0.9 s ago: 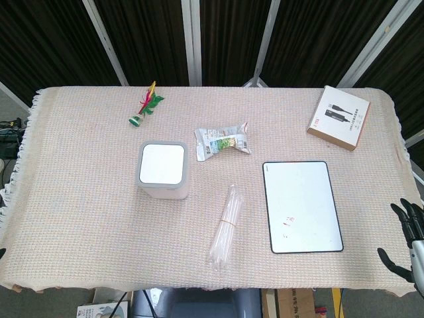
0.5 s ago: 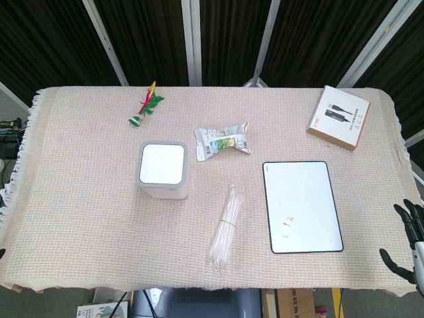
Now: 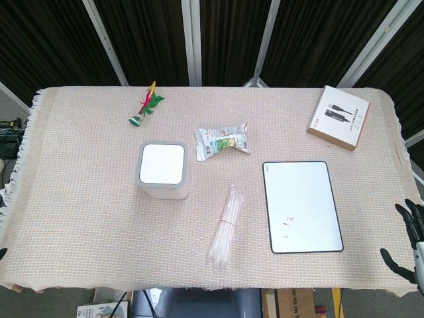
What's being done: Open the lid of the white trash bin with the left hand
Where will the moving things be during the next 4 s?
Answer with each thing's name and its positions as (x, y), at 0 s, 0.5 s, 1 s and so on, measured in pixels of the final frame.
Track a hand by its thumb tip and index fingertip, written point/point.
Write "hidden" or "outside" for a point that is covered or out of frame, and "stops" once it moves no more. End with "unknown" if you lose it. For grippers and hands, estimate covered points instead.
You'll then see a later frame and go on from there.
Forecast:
left robot hand: (6, 249)/(0, 204) (15, 233)/(0, 191) (71, 209)/(79, 179) (107, 193)/(123, 170) (135, 193)/(150, 172) (145, 195)/(160, 175) (145, 194)/(159, 170) (111, 204)/(120, 167) (52, 225)/(51, 181)

